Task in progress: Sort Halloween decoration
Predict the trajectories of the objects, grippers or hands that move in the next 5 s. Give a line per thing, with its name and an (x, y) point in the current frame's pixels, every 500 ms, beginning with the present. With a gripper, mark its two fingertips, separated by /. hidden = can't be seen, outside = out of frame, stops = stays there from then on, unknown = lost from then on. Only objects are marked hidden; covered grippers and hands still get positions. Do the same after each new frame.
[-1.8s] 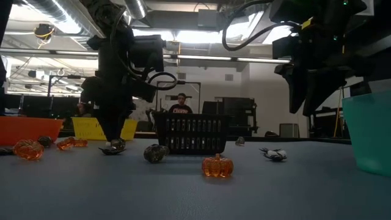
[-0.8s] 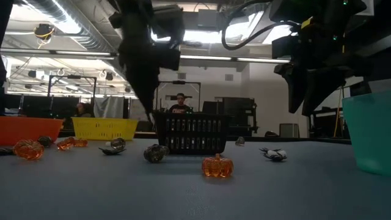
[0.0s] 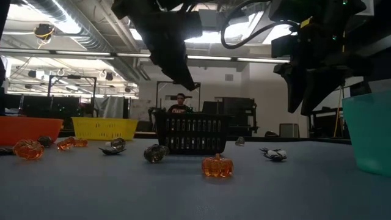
robot's left gripper: (192, 89)/(192, 87) (193, 88)/(193, 85) (194, 88)/(193, 85) (194, 89)/(194, 87) (186, 80)/(187, 76) (164, 85)/(163, 83) (163, 97)/(163, 93) (166, 95)/(166, 91) stops
robot's right gripper: (301, 110)/(290, 107) (302, 110)/(290, 107) (301, 110)/(290, 107) (294, 107)/(284, 105) (282, 104)/(274, 100) (262, 102)/(260, 99) (245, 94)/(249, 94) (242, 113)/(247, 113) (235, 131)/(239, 131) (238, 139)/(242, 137) (239, 138)/(240, 138)

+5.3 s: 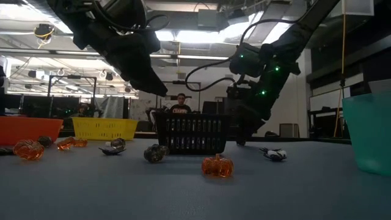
gray translucent skull: (240, 142) (240, 142) (231, 126) (199, 94) (188, 75) (182, 61) stops
robot's left gripper: (166, 95)/(166, 91) (166, 95)/(166, 91) (167, 94)/(167, 90) (180, 77)/(178, 77) (183, 70)/(181, 72) (187, 61)/(186, 63) stops
robot's right gripper: (239, 138)/(241, 138) (239, 138)/(240, 138) (218, 121)/(220, 122) (194, 87)/(196, 89) (185, 67)/(186, 70) (179, 53)/(179, 57) stops

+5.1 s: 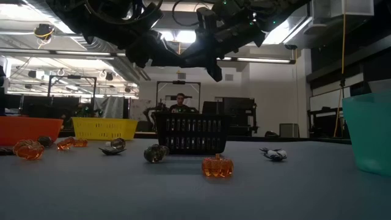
gray translucent skull: (181, 60) (181, 60) (181, 61) (181, 64) (177, 74) (121, 71) hidden hidden hidden hidden hidden
robot's left gripper: (185, 62)/(186, 64) (185, 63)/(185, 64) (185, 63)/(185, 64) (185, 63)/(185, 64) (182, 71)/(182, 71) (141, 63)/(139, 59) outside outside outside outside (62, 63)/(58, 41)
robot's right gripper: (178, 51)/(179, 56) (178, 52)/(179, 57) (178, 52)/(179, 57) (177, 48)/(180, 61) (189, 59)/(193, 74) (200, 77)/(203, 87) (200, 77)/(203, 87) (201, 81)/(205, 90) stops

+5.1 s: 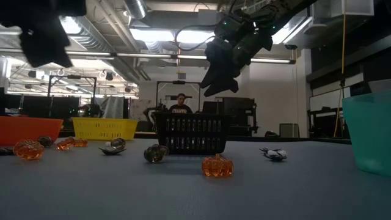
orange translucent pumpkin: (66, 144) (66, 144) (66, 144) (66, 144) (66, 144) (68, 144) (69, 143) (69, 143) (68, 141) (68, 138) (67, 122)
robot's left gripper: (73, 66)/(68, 47) (94, 92)/(92, 85) (82, 128)/(73, 128) (74, 136)/(62, 136) (70, 148)/(57, 150) (69, 148)/(59, 149) (74, 147)/(66, 148) (74, 147)/(67, 148) (72, 147)/(68, 147) (70, 147)/(68, 147) (76, 120)/(74, 119)

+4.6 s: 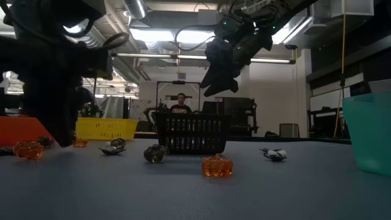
orange translucent pumpkin: (68, 137) (62, 117) (45, 112) (37, 116) hidden hidden hidden hidden hidden hidden hidden
robot's left gripper: (71, 142)/(69, 142) (73, 111)/(71, 109) (35, 109)/(33, 109) (39, 109)/(37, 109) (41, 108)/(38, 109) (51, 106)/(49, 109) (55, 106)/(54, 108) (55, 106)/(54, 108) (60, 106)/(59, 107) stops
robot's right gripper: (201, 82)/(205, 91) (201, 82)/(205, 91) (201, 82)/(205, 91) (201, 82)/(205, 91) (229, 80)/(229, 88) (248, 80)/(245, 89) (268, 63)/(256, 77) (306, 70)/(288, 81) (346, 117)/(320, 123) (370, 132)/(335, 134) (376, 131)/(336, 131)

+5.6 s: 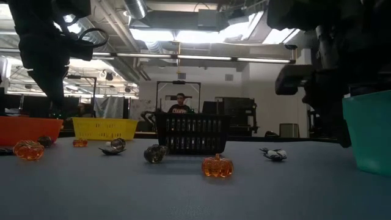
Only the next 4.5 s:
gray translucent skull: hidden hidden hidden hidden hidden (360, 155) (331, 144) (286, 114) (230, 72) (186, 35)
robot's left gripper: (62, 106)/(62, 106) (62, 106)/(62, 106) (62, 106)/(62, 106) (62, 106)/(62, 106) (62, 106)/(62, 106) (62, 106)/(62, 106) (65, 105)/(66, 105) (79, 102)/(80, 100) (114, 83)/(117, 74) (144, 49)/(148, 33)
robot's right gripper: (387, 142)/(344, 140) outside/(348, 150) outside/(348, 150) outside/(357, 157) (385, 160)/(363, 158) (381, 160)/(360, 158) (335, 147)/(319, 143) (297, 119)/(283, 115) (226, 66)/(218, 59) (182, 32)/(180, 26)

